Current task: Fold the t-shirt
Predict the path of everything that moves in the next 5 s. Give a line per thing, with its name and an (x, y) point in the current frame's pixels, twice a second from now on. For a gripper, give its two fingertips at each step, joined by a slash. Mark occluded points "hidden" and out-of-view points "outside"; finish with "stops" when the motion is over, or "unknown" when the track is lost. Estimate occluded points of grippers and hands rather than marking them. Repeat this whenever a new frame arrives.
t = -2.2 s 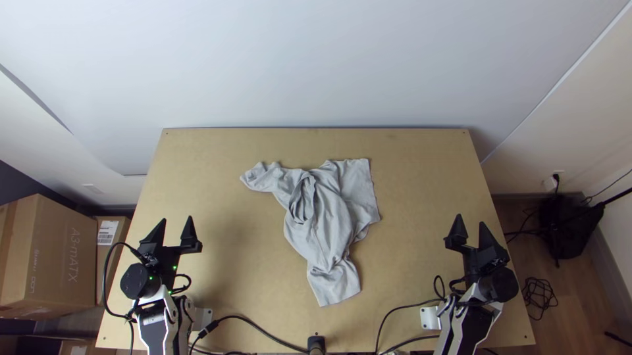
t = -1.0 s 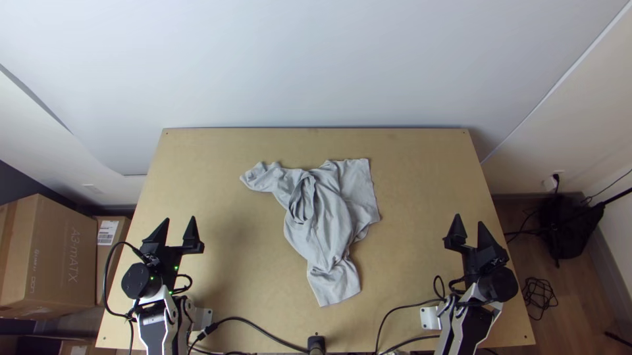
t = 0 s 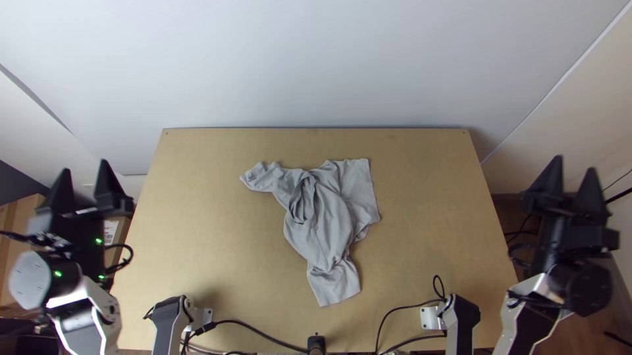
light grey t-shirt: (324, 215) (324, 215) (324, 215) (324, 215) (324, 215) (324, 215) (323, 215) (320, 206) (321, 199) (328, 185) (340, 172)
robot's left gripper: (71, 164)/(114, 155) (2, 81)/(47, 64) (80, 134)/(114, 114) (132, 200)/(160, 182) (141, 217)/(168, 200) (139, 222)/(166, 205) (136, 225)/(162, 207) (149, 221)/(176, 207) (201, 223)/(227, 226) (247, 221)/(270, 233) (283, 216)/(303, 230)
robot's right gripper: (560, 148)/(596, 162) (610, 73)/outside (506, 102)/(536, 118) (418, 161)/(444, 172) (358, 226)/(385, 223) (337, 268)/(364, 257) (309, 272)/(334, 261) (276, 225)/(302, 216) (276, 164)/(304, 158) (320, 118)/(347, 120) (370, 80)/(398, 89)

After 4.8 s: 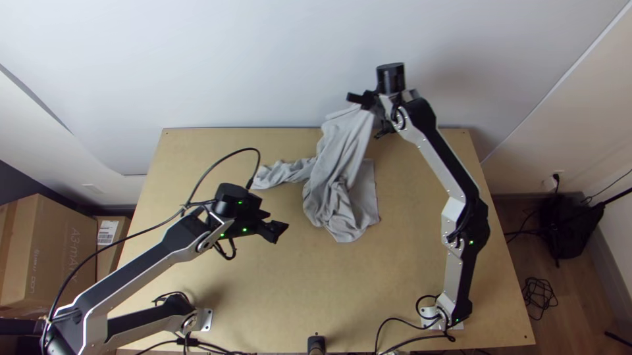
light grey t-shirt: (333, 176) (351, 168) (353, 166) (355, 162) (338, 146) (327, 147) (330, 222) (331, 226) (332, 213) (333, 203) (333, 203)
robot's left gripper: (270, 217)/(291, 230) (301, 212)/(321, 224) (313, 200)/(335, 210) (299, 180)/(322, 187) (231, 122)/(260, 124) (163, 119)/(163, 119) (175, 169)/(175, 169) (230, 167)/(230, 167) (250, 135)/(250, 135) (223, 131)/(245, 126) (206, 126)/(230, 120)
robot's right gripper: (351, 93)/(379, 99) (379, 81)/(406, 91) (386, 89)/(415, 99) (409, 92)/(440, 100) (433, 67)/(467, 75) (504, 69)/(553, 63) (457, 117)/(500, 105) (397, 148)/(424, 146) (397, 124)/(421, 128) (435, 107)/(458, 119) (440, 181)/(464, 199)

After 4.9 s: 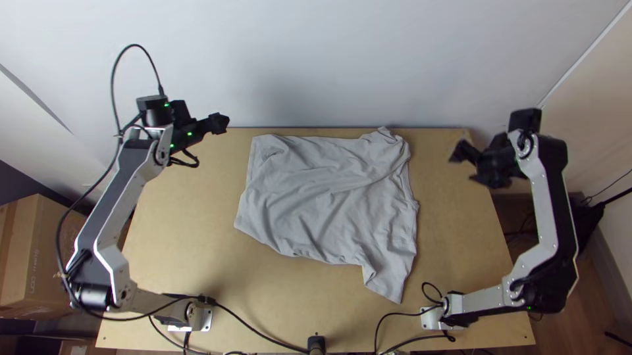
light grey t-shirt: (333, 203) (333, 203) (333, 203) (333, 203) (335, 203) (339, 202) (343, 201) (348, 201) stops
robot's left gripper: (210, 126)/(233, 119) (197, 133)/(222, 128) (197, 148)/(222, 143) (225, 203)/(248, 212) (229, 226)/(250, 239) (238, 215)/(258, 228) (250, 177)/(272, 192) (295, 167)/(315, 182) (288, 154)/(310, 166) (279, 168)/(300, 174) (281, 171)/(302, 176)
robot's right gripper: (445, 156)/(468, 174) (420, 231)/(445, 244) (403, 237)/(427, 246) (397, 239)/(420, 246) (401, 228)/(424, 234) (403, 225)/(426, 232) (402, 227)/(426, 233) (404, 229)/(427, 236) (402, 233)/(425, 240) (397, 234)/(420, 241) (397, 234)/(420, 241)

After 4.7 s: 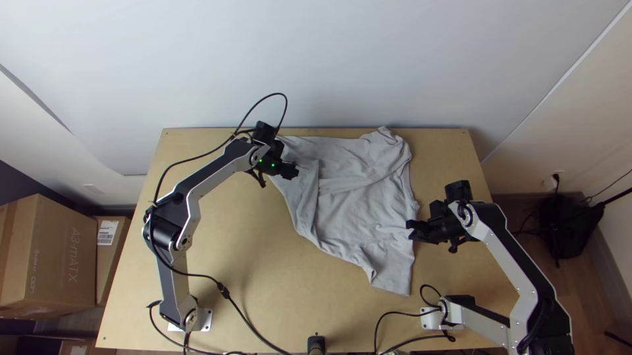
light grey t-shirt: (350, 201) (351, 200) (352, 199) (353, 197) (336, 158) (291, 116) (309, 189) (326, 261) (312, 262) (314, 247) (315, 217)
robot's left gripper: (280, 173)/(301, 178) (284, 172)/(304, 177) (289, 177)/(309, 185) (266, 151)/(290, 155) (206, 121)/(236, 120) (101, 62)/(146, 55) outside (10, 194)/(57, 193) (177, 200)/(207, 200) (203, 183)/(227, 180) (210, 149)/(232, 145)
robot's right gripper: (397, 234)/(420, 241) (397, 234)/(420, 241) (397, 234)/(421, 241) (410, 220)/(433, 229) (423, 151)/(448, 159) (449, 60)/(482, 66) (615, 91)/outside (559, 136)/(583, 126) (399, 170)/(422, 173) (384, 158)/(405, 164) (380, 129)/(400, 137)

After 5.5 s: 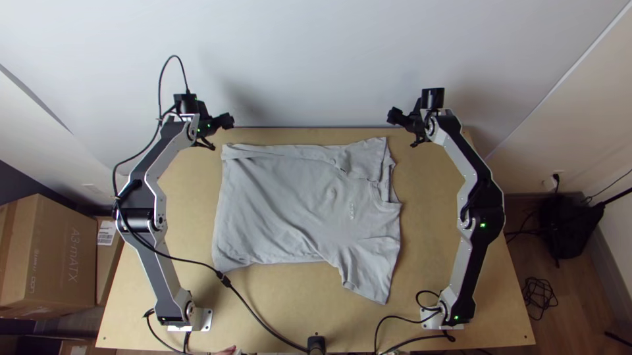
light grey t-shirt: (313, 210) (313, 210) (313, 210) (313, 210) (313, 210) (313, 210) (313, 210) (314, 209) (315, 192) (314, 158) (312, 121)
robot's left gripper: (214, 128)/(235, 121) (202, 137)/(225, 129) (188, 157)/(214, 151) (186, 181)/(213, 178) (191, 252)/(217, 255) (196, 259)/(222, 261) (202, 260)/(227, 259) (211, 259)/(236, 261) (204, 226)/(230, 227) (170, 141)/(201, 141) (102, 78)/(144, 75)
robot's right gripper: (387, 115)/(408, 124) (407, 134)/(431, 146) (401, 220)/(424, 234) (388, 242)/(412, 253) (380, 235)/(403, 244) (381, 232)/(403, 241) (381, 232)/(404, 241) (381, 231)/(404, 240) (391, 207)/(413, 216) (412, 129)/(436, 138) (470, 38)/(501, 48)

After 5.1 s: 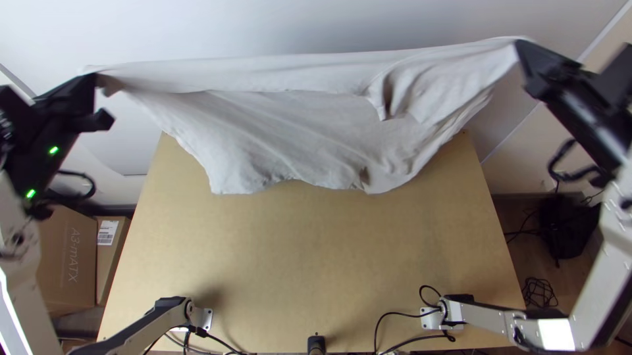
light grey t-shirt: (311, 113) (355, 253) (323, 260) (321, 259) (320, 232) (321, 217) (322, 209) (322, 212) (322, 216) stops
robot's left gripper: (77, 73)/(122, 69) outside/(7, 155) (154, 194)/(186, 192) (195, 193)/(219, 189) (205, 166)/(227, 160) (211, 149)/(231, 143) (219, 155)/(238, 147) (220, 165)/(239, 157) (216, 172)/(235, 164) (216, 182)/(235, 175) (201, 183)/(221, 174)
robot's right gripper: (499, 30)/(531, 39) outside (430, 159)/(455, 160) (397, 167)/(418, 171) (385, 144)/(404, 151) (382, 127)/(400, 135) (380, 134)/(399, 143) (382, 147)/(400, 156) (388, 157)/(407, 165) (390, 171)/(408, 179) (414, 167)/(434, 177)

